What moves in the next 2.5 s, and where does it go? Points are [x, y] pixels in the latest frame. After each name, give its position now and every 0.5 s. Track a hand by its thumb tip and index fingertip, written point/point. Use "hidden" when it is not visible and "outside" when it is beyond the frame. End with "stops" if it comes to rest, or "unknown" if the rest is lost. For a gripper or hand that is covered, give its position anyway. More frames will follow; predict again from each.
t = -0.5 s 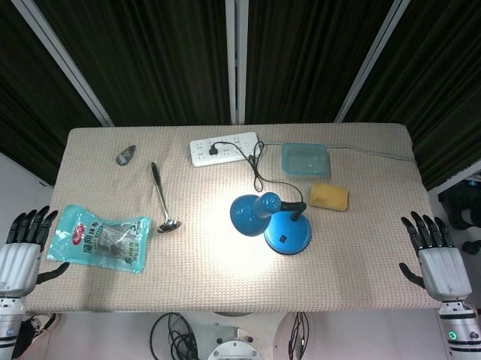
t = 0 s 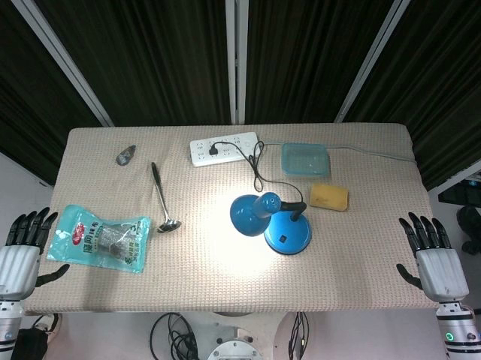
right robot hand: [398, 265]/[400, 219] [383, 263]/[381, 217] [328, 268]/[312, 236] [306, 265]/[286, 236] [304, 265]/[282, 237] [304, 265]/[281, 236]

